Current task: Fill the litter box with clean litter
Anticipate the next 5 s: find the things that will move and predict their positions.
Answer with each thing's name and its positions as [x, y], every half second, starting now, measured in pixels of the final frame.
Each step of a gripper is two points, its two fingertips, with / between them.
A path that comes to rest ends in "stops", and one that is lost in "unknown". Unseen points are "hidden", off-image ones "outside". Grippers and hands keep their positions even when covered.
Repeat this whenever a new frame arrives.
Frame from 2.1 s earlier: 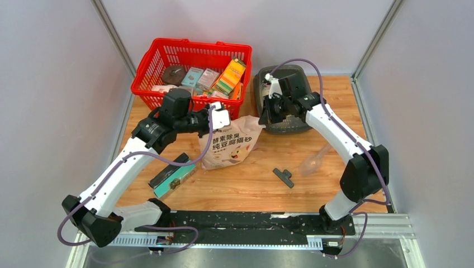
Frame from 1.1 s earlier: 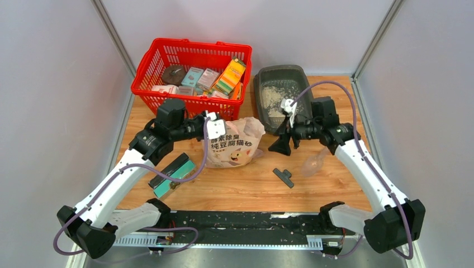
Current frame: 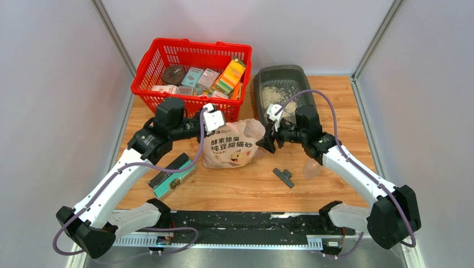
robot's left gripper: [224, 125]/[224, 125] [224, 125]/[224, 125] [224, 125]/[224, 125] [224, 126]/[224, 126] [217, 114]/[218, 119] [207, 108]/[207, 108] [213, 116]/[213, 116] [214, 120]/[214, 120] [231, 130]/[231, 130] [246, 128]/[246, 128] [253, 131]/[253, 131]
robot's right gripper: [256, 143]/[262, 130] [257, 148]/[263, 134] [251, 146]/[256, 134] [246, 144]/[250, 134] [244, 138]/[246, 134] [244, 135]/[244, 134] [245, 135]/[245, 135] [249, 142]/[249, 142] [253, 148]/[253, 148] [255, 147]/[255, 147] [253, 143]/[253, 143]

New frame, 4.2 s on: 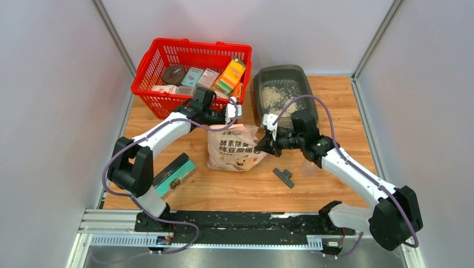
robot's left gripper: [238, 130]/[238, 130] [249, 132]/[249, 132] [254, 134]/[254, 134] [256, 136]/[256, 136] [256, 137]/[256, 137] [256, 135]/[256, 135] [256, 131]/[256, 131] [256, 131]/[256, 131] [257, 121]/[257, 121] stops
robot's right gripper: [255, 148]/[255, 148] [254, 145]/[254, 145] [253, 143]/[253, 143] [254, 144]/[254, 143] [256, 146]/[257, 142] [261, 146]/[265, 134] [258, 145]/[262, 132] [255, 142]/[257, 132] [252, 135]/[254, 131] [252, 134]/[254, 128] [255, 138]/[258, 127]

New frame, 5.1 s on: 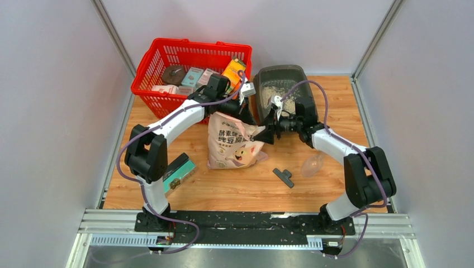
robot's left gripper: [257, 125]/[257, 125] [257, 125]/[257, 125] [242, 108]/[244, 111] [210, 128]/[214, 136] [218, 128]/[222, 136] [219, 131]/[219, 131] [214, 133]/[214, 133] [216, 141]/[216, 141] [217, 133]/[222, 136] [225, 137]/[225, 137] [219, 142]/[219, 142]
robot's right gripper: [254, 137]/[256, 127] [248, 131]/[248, 128] [249, 133]/[249, 132] [251, 134]/[251, 134] [252, 135]/[253, 135] [252, 133]/[252, 133] [254, 136]/[254, 136] [257, 139]/[257, 139] [259, 140]/[259, 140] [259, 141]/[259, 141] [262, 146]/[262, 146]

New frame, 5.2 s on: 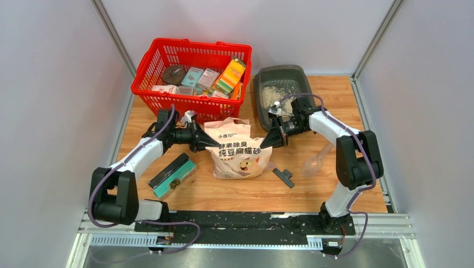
robot's left gripper: [219, 144]/[219, 144] [214, 146]/[218, 139] [201, 135]/[209, 146] [236, 132]/[234, 151] [243, 135]/[240, 151] [244, 144]/[242, 154] [243, 144]/[243, 149] stops
robot's right gripper: [261, 146]/[261, 146] [259, 145]/[259, 145] [258, 143]/[258, 143] [259, 144]/[259, 144] [258, 143]/[258, 143] [259, 144]/[259, 144] [263, 135]/[264, 139] [270, 146]/[272, 131] [257, 153]/[256, 136] [254, 153]/[252, 137] [255, 152]/[254, 140]

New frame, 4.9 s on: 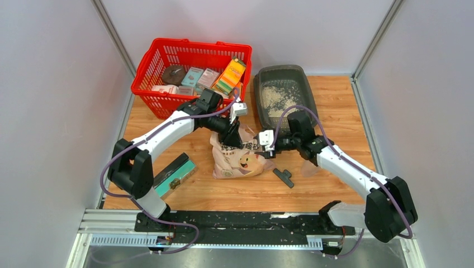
robot's left gripper: [243, 146]/[243, 148] [240, 145]/[240, 146] [233, 143]/[234, 149] [220, 143]/[221, 152] [207, 130]/[215, 132] [220, 130]/[220, 130] [213, 146]/[213, 146] [197, 135]/[202, 134] [225, 128]/[227, 142] [236, 142]/[235, 150] [233, 148]/[233, 148]
robot's right gripper: [255, 152]/[254, 139] [254, 149]/[255, 140] [257, 146]/[258, 144] stops

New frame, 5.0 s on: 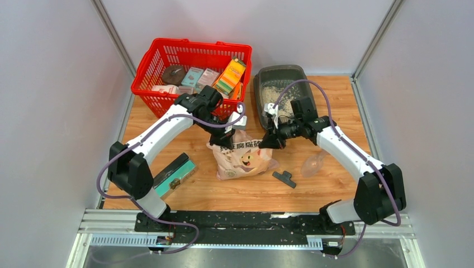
robot's left gripper: [232, 148]/[232, 148] [222, 148]/[220, 157] [220, 148]/[220, 148] [214, 142]/[214, 153] [235, 129]/[236, 144] [238, 146]/[238, 146] [236, 151]/[236, 151] [234, 150]/[234, 150] [245, 139]/[244, 149] [255, 142]/[255, 142] [256, 142]/[256, 142]
robot's right gripper: [259, 146]/[259, 145] [260, 145]/[260, 145] [260, 144]/[260, 144] [260, 144]/[260, 144] [260, 144]/[260, 144] [261, 144]/[261, 143] [272, 126]/[275, 116] [260, 147]/[260, 143] [258, 143]/[258, 143] [259, 141]/[259, 141] [258, 144]/[260, 133]

